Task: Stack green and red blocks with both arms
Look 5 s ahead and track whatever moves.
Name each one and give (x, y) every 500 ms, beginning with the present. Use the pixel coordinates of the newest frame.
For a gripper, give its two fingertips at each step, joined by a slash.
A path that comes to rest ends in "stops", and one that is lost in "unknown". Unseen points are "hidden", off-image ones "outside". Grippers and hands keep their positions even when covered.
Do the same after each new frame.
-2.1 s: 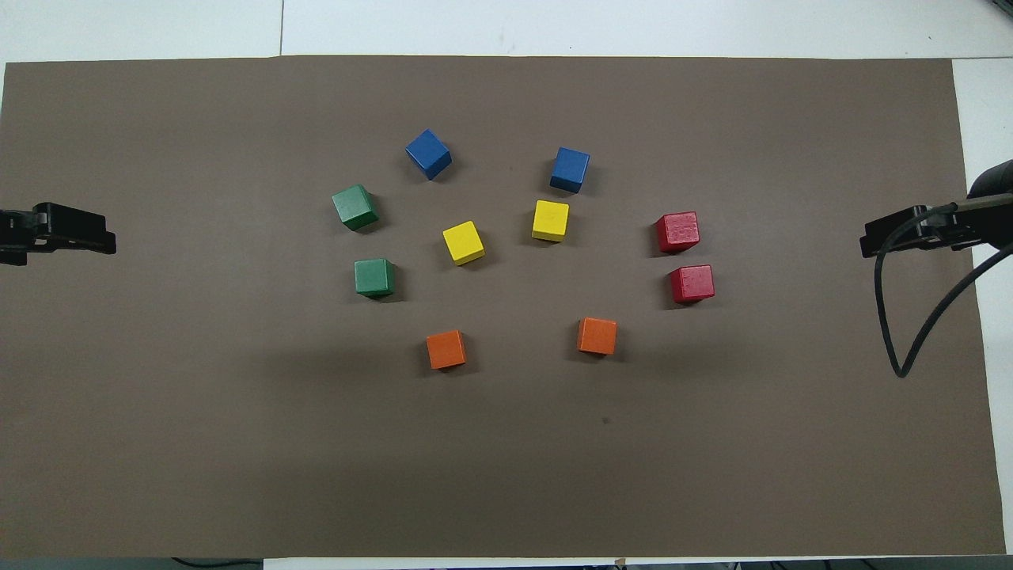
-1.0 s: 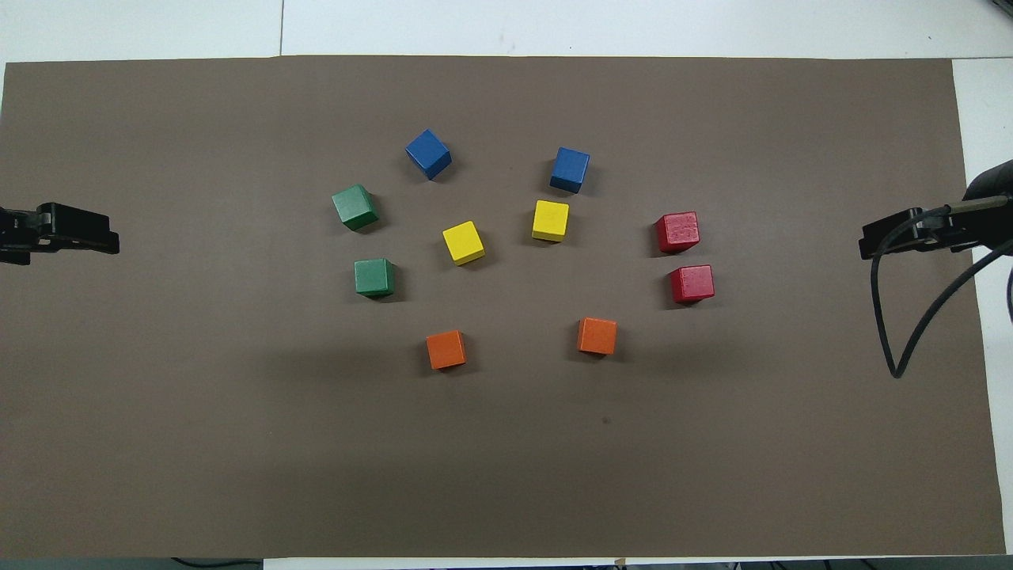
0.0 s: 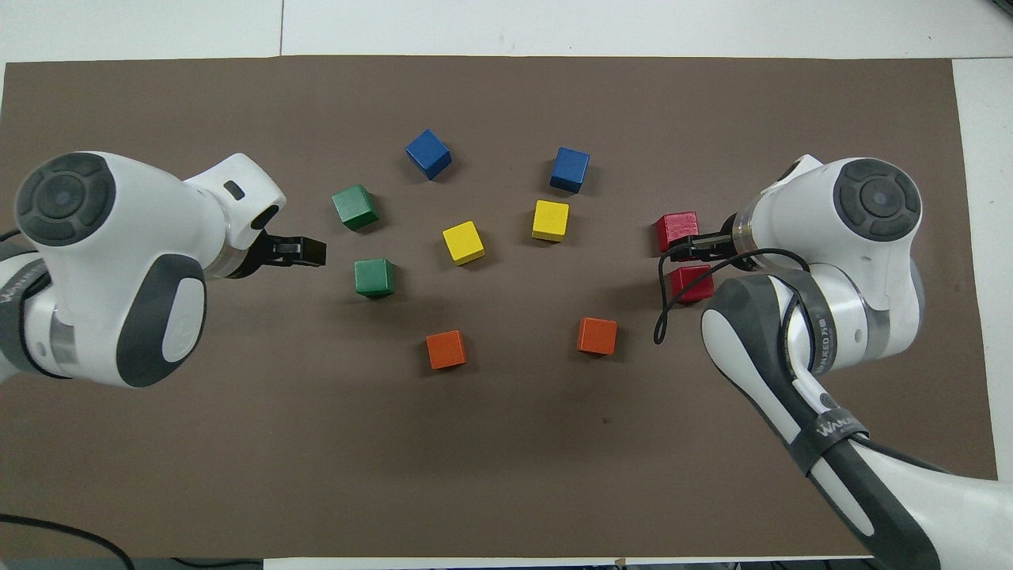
green block: (374, 279) (374, 279) (374, 279) (374, 279) (374, 279) (322, 258) (223, 254) (127, 278) (127, 283) (136, 279) (136, 279)
red block: (692, 283) (692, 283) (692, 283) (692, 283) (692, 283) (695, 280) (754, 233) (815, 219) (817, 222) (810, 230) (806, 234)
robot's left gripper: (320, 253)/(257, 252) (382, 253)/(324, 255) (401, 263)/(345, 263) (401, 270)/(347, 270) (394, 269)/(364, 269) (347, 247)/(314, 250) (185, 247)/(151, 251) (129, 271)/(96, 274) (150, 271)/(118, 274) (153, 270)/(122, 271) (146, 244)/(88, 240)
robot's right gripper: (743, 248)/(684, 252) (736, 260)/(678, 265) (730, 285)/(674, 289) (726, 290)/(671, 295) (723, 292)/(672, 296) (713, 292)/(681, 295) (817, 230)/(781, 234) (850, 229)/(816, 234) (836, 235)/(803, 239) (832, 242)/(799, 246) (826, 246)/(795, 250)

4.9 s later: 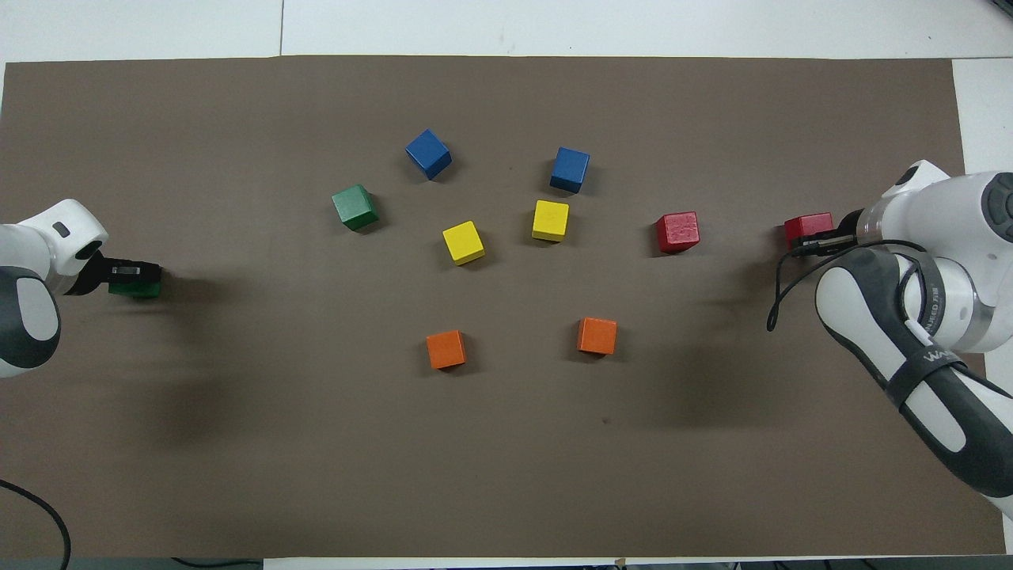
green block: (355, 207) (355, 207) (355, 207) (355, 207) (354, 208) (349, 209) (320, 199) (171, 220) (102, 264) (104, 271) (107, 274)
red block: (677, 231) (677, 231) (677, 231) (677, 231) (677, 231) (677, 231) (677, 231) (699, 220) (801, 195) (832, 203) (826, 210)
robot's left gripper: (152, 262)/(104, 261) (227, 200)/(166, 207) (342, 182)/(287, 207) (363, 176)/(315, 204) (370, 180)/(325, 209) (363, 190)/(336, 205) (298, 175)/(270, 191) (157, 218)/(120, 220) (131, 252)/(96, 248) (127, 260)/(93, 257) (132, 264)/(99, 261)
robot's right gripper: (827, 245)/(796, 248) (827, 246)/(795, 250) (848, 223)/(790, 228) (756, 197)/(694, 199) (723, 224)/(667, 228) (719, 235)/(664, 238) (702, 238)/(656, 242) (718, 224)/(685, 225) (832, 207)/(795, 210) (847, 216)/(812, 219) (840, 226)/(806, 228)

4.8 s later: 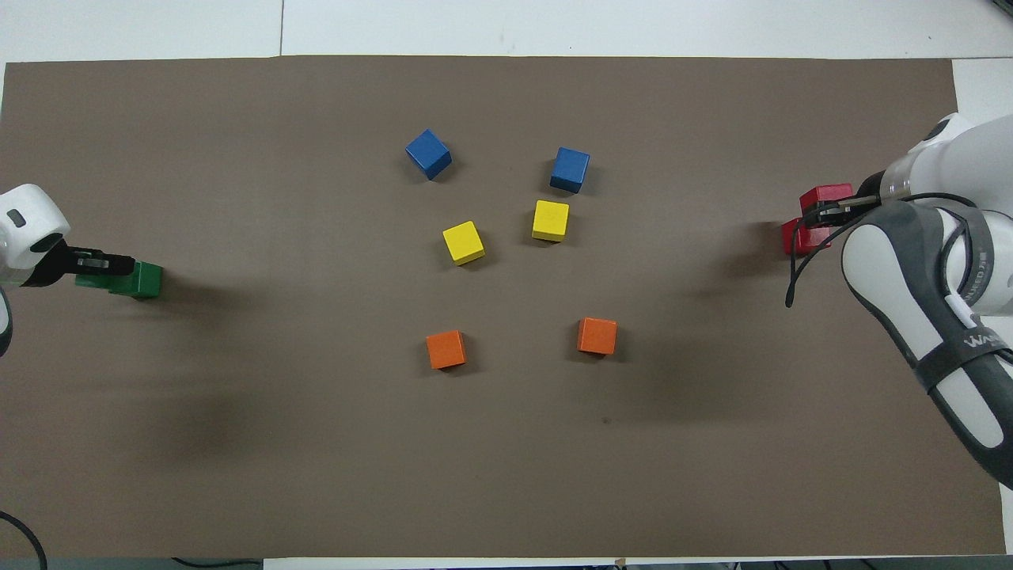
red block: (828, 206) (823, 216) (826, 226) stops
robot's left gripper: (133, 265)/(99, 262) (132, 264)/(98, 261) (138, 265)/(81, 259) (126, 250)/(65, 244) (81, 221)/(13, 221) (65, 235)/outside (72, 249)/outside (101, 250)/(21, 267) (85, 250)/outside stops
robot's right gripper: (841, 221)/(806, 224) (841, 228)/(807, 231) (845, 235)/(811, 237) (846, 237)/(812, 239) (844, 237)/(811, 239) (844, 237)/(810, 239) (861, 233)/(802, 236) (861, 210)/(797, 212) (913, 225)/(836, 229) (950, 224)/(868, 227) (978, 219)/(891, 222)

